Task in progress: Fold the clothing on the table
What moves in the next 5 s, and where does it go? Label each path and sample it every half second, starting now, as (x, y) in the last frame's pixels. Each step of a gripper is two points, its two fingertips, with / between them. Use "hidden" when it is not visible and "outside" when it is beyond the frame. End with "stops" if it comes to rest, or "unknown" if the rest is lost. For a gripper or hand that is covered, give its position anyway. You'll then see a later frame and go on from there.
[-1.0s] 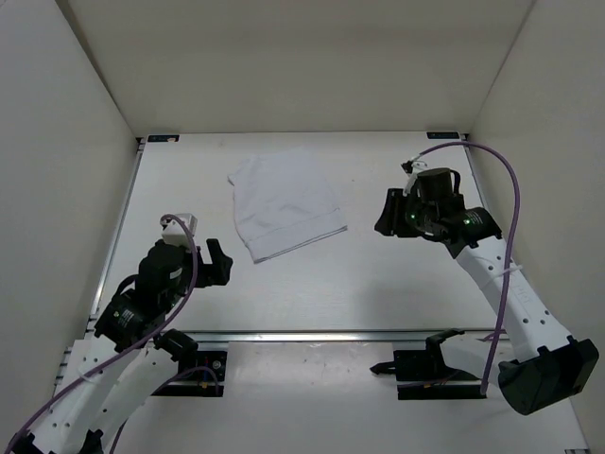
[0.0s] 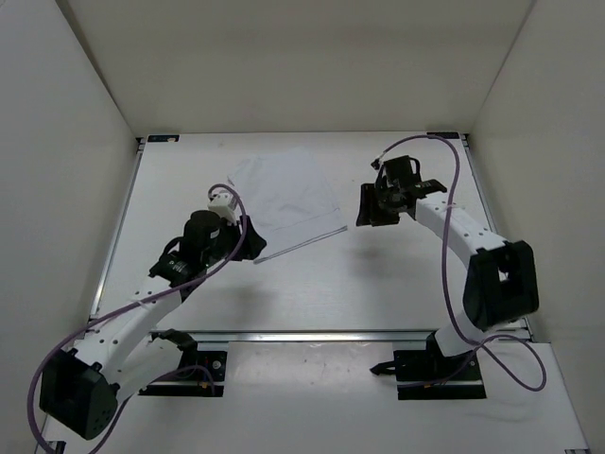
white cloth garment: (285, 202) (285, 202) (285, 202) (286, 200) (306, 181) (302, 201) (304, 180) (309, 252) (309, 270) (309, 258) (310, 246)
left gripper: (245, 217)/(266, 244) (249, 214)/(265, 249) (245, 225)/(258, 255) (255, 238)/(258, 244) (241, 158)/(242, 162) (255, 141)/(256, 145) (257, 199)/(257, 203) (259, 285)/(259, 288) (257, 302)/(257, 306) (259, 279)/(257, 284) (261, 256)/(256, 263)
right gripper: (356, 225)/(362, 185) (344, 213)/(347, 175) (338, 222)/(339, 183) (340, 220)/(339, 215) (372, 172)/(371, 168) (360, 146)/(360, 142) (362, 193)/(362, 189) (362, 292)/(361, 289) (362, 297)/(361, 294) (364, 286)/(357, 281) (367, 275)/(354, 268)

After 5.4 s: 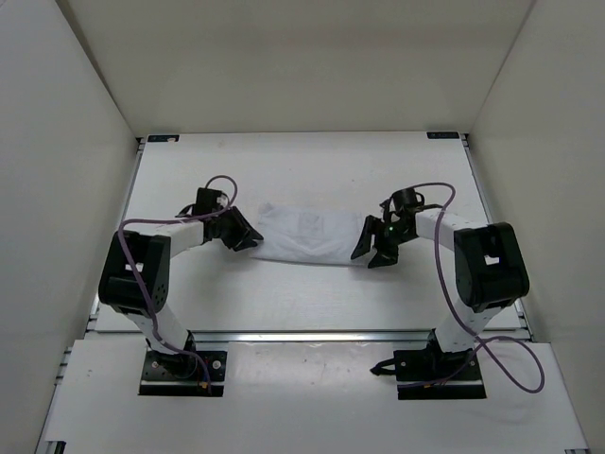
white cloth garment: (310, 236) (317, 235) (319, 242) (321, 243) (309, 240) (302, 238) (317, 238) (332, 237) (338, 238) (321, 237) (312, 242)
left gripper: (263, 237)/(256, 245) (273, 252)/(272, 256) (281, 247)/(280, 250) (322, 234)/(320, 238) (320, 227)/(318, 231) (314, 216)/(313, 220) (300, 238)/(299, 242) (289, 262)/(288, 264) (292, 258)/(292, 262) stops
right gripper: (369, 267)/(351, 258) (370, 254)/(368, 250) (368, 246)/(366, 243) (373, 257)/(370, 255) (344, 244)/(342, 242) (328, 239)/(326, 236) (356, 247)/(354, 244) (383, 253)/(381, 250) (392, 253)/(391, 250) (336, 236)/(334, 233) (300, 257)/(298, 247)

